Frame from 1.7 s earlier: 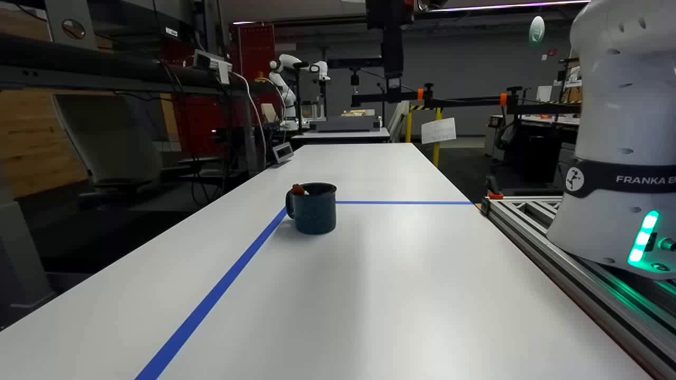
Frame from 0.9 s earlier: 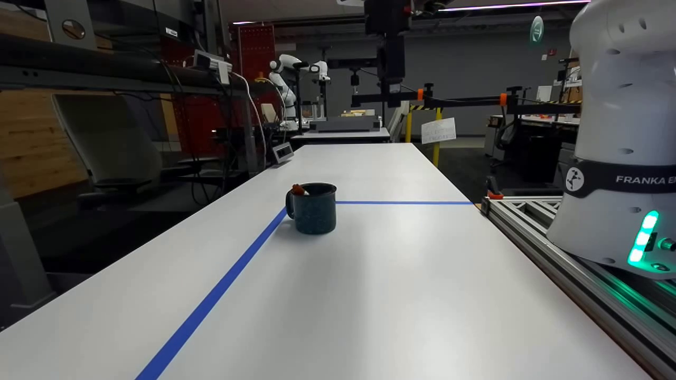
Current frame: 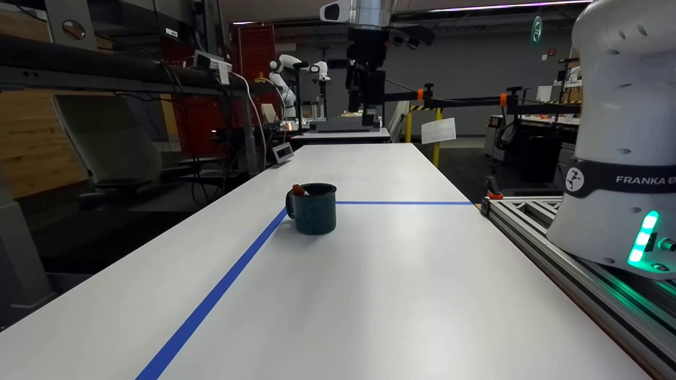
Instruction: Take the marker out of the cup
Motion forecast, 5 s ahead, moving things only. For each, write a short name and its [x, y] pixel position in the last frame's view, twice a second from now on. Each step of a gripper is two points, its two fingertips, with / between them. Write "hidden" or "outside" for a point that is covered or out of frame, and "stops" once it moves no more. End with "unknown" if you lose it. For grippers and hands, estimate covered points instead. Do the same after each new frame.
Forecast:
brown Expo marker: [311, 205] [311, 205] [311, 205] [311, 205] [311, 205] [311, 205] [311, 205] [310, 205] [304, 206] [297, 208] [294, 208]
dark teal mug: [313, 208] [313, 208] [313, 208] [313, 208] [313, 208] [313, 208] [313, 208] [312, 208] [305, 210] [298, 212] [295, 212]
gripper: [352, 112]/[366, 125] [320, 122]/[335, 136] [321, 141]/[341, 151] [332, 147]/[350, 155] [323, 148]/[341, 155] [317, 154]/[335, 159] [315, 162]/[332, 169] [310, 170]/[321, 175] [294, 183]/[302, 189] [275, 192]/[282, 198] [272, 190]/[278, 197]

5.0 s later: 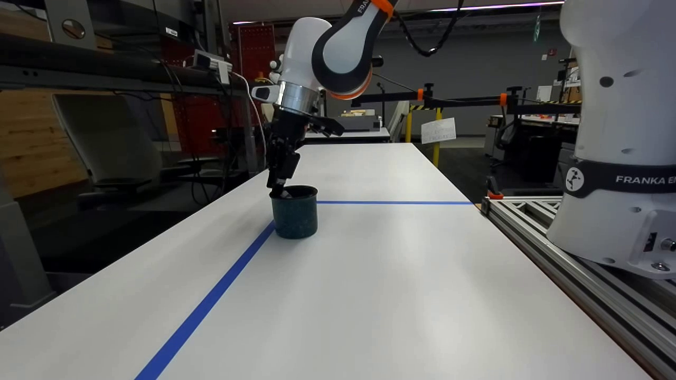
brown Expo marker: [294, 208] [294, 208] [298, 206] [302, 203] [303, 201] [302, 199] [302, 196] [298, 182] [285, 161] [272, 143] [276, 184]
gripper: [272, 190]/[278, 197] [268, 190]/[275, 197] [277, 184]/[284, 191] [287, 179]/[294, 187] [290, 180]/[292, 183] [289, 181]/[291, 183] [289, 175]/[292, 177] [285, 154]/[288, 157] [269, 130]/[272, 133] [256, 113]/[262, 116] [259, 157]/[266, 160]

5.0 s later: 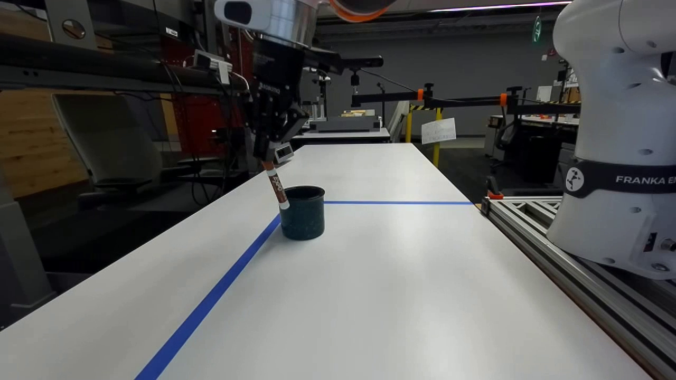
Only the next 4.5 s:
brown Expo marker: [276, 184] [273, 211] [269, 237] [265, 245] [264, 253] [245, 257] [211, 256] [206, 259] [201, 262] [198, 265]
gripper: [259, 157]/[266, 160] [261, 187]/[269, 190] [252, 213]/[261, 215] [242, 225]/[251, 227] [238, 244]/[248, 245] [242, 270]/[252, 270] [222, 246]/[247, 248] [216, 163]/[251, 175] [236, 148]/[265, 161] [236, 148]/[265, 161]

